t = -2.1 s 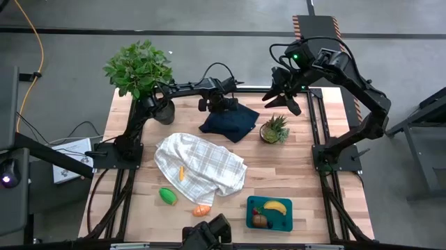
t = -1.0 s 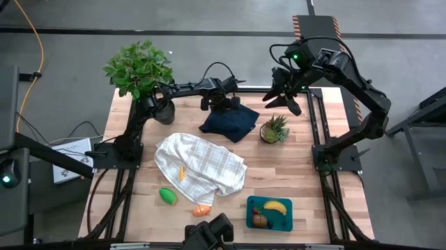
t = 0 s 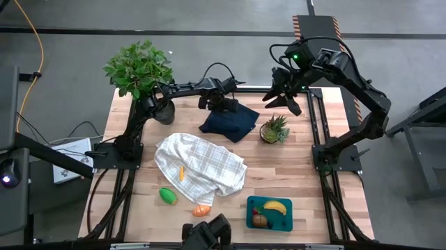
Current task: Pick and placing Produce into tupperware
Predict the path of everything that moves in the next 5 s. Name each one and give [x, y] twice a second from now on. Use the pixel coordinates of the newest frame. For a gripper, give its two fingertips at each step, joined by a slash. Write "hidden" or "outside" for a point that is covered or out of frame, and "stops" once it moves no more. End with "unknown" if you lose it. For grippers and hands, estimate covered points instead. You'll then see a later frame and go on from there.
robot's left gripper: [218, 110]/[223, 111] [219, 108]/[224, 109] [219, 107]/[224, 107] [219, 107]/[224, 107] [220, 107]/[224, 108] [220, 107]/[225, 108] [222, 107]/[225, 108] [223, 108]/[225, 109] [223, 108]/[225, 109] [224, 112]/[226, 113] [227, 107]/[229, 108]

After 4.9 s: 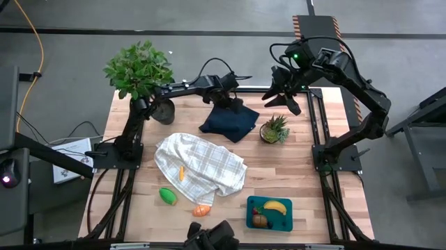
robot's left gripper: [227, 107]/[229, 108] [230, 114]/[232, 115] [231, 122]/[233, 124] [224, 136]/[225, 138] [219, 153]/[221, 155] [221, 160]/[222, 163] [218, 154]/[220, 157] stops
robot's right gripper: [264, 106]/[262, 101] [269, 104]/[267, 98] [275, 110]/[273, 104] [265, 126]/[264, 122] [248, 153]/[247, 149] [232, 160]/[232, 156] stops

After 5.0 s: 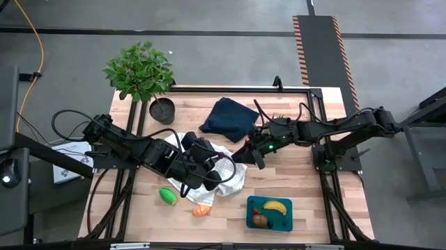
small red berry: [220, 157] [220, 157] [220, 157] [221, 157] [222, 157] [223, 157] [224, 157] [227, 159] [240, 175] [253, 191] [264, 197]
robot's left gripper: [219, 154]/[221, 156] [219, 154]/[221, 156] [219, 154]/[221, 156] [221, 154]/[222, 157] [221, 154]/[222, 157] [221, 154]/[222, 157] [220, 153]/[222, 157] [218, 147]/[224, 158] [211, 150]/[216, 161] [187, 149]/[193, 161] [173, 163]/[179, 174]
robot's right gripper: [232, 161]/[231, 158] [232, 161]/[231, 158] [231, 161]/[231, 158] [231, 160]/[231, 157] [231, 160]/[231, 157] [231, 159]/[231, 159] [231, 159]/[231, 159] [234, 161]/[234, 161] [248, 186]/[248, 186] [262, 196]/[262, 196] [273, 202]/[273, 202]

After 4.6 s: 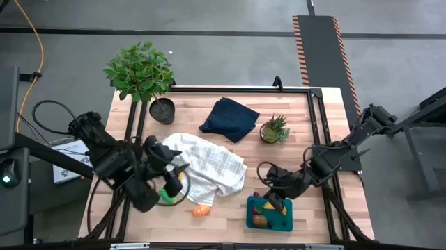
small red berry: [256, 194] [266, 198] [275, 200] [279, 198] [284, 189] [275, 200] [270, 212] [266, 217] [268, 216] [272, 214] [275, 213]
robot's left gripper: [182, 152]/[189, 163] [172, 165]/[178, 176] [173, 173]/[179, 184] [172, 174]/[179, 184] [172, 174]/[179, 185] [172, 174]/[179, 185] [172, 174]/[179, 185] [172, 175]/[178, 185] [172, 175]/[178, 185] [169, 170]/[174, 181] [166, 154]/[168, 161]
robot's right gripper: [263, 197]/[263, 197] [277, 202]/[277, 202] [282, 204]/[282, 204] [285, 204]/[285, 204] [293, 189]/[293, 189] [284, 202]/[284, 202] [277, 214]/[277, 214] [273, 218]/[273, 218] [273, 220]/[274, 217] [256, 198]/[257, 194] [238, 162]/[240, 159]

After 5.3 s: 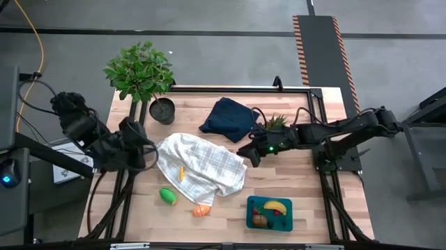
green toy corn: [168, 197] [168, 197] [168, 197] [168, 197] [168, 197] [168, 197] [168, 197] [170, 199] [185, 201] [213, 182] [233, 151]
robot's left gripper: [154, 145]/[155, 150] [155, 175]/[155, 180] [161, 182]/[157, 193] [164, 192]/[157, 205] [171, 188]/[164, 205] [173, 189]/[165, 204] [170, 192]/[163, 204] [170, 196]/[166, 205] [185, 196]/[182, 206] [211, 179]/[210, 189] [233, 149]/[233, 159]
robot's right gripper: [236, 153]/[238, 151] [238, 156]/[239, 153] [240, 157]/[242, 155] [241, 167]/[243, 164] [243, 169]/[244, 166] [243, 169]/[245, 166] [243, 169]/[245, 166] [244, 171]/[246, 168] [245, 169]/[247, 166] [246, 174]/[247, 170] [260, 152]/[264, 146]

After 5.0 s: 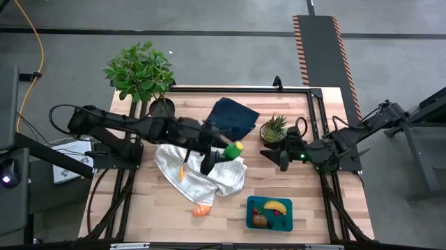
green toy corn: [233, 151] [238, 132] [246, 138] [246, 138] [246, 138] [246, 138] [246, 139] [246, 140] [246, 140] [245, 150] [252, 174]
robot's left gripper: [233, 149]/[233, 159] [240, 132]/[240, 139] [247, 138]/[247, 144] [248, 137]/[248, 143] [248, 138]/[248, 144] [248, 138]/[247, 144] [248, 139]/[247, 145] [248, 139]/[247, 145] [246, 138]/[246, 149] [231, 163]/[229, 173] [219, 180]/[216, 189]
robot's right gripper: [260, 152]/[264, 146] [255, 144]/[254, 134] [248, 141]/[247, 131] [248, 141]/[245, 131] [247, 141]/[244, 130] [244, 139]/[241, 129] [244, 139]/[241, 131] [243, 139]/[242, 132] [243, 139]/[242, 132] [242, 144]/[240, 137] [244, 173]/[242, 168]

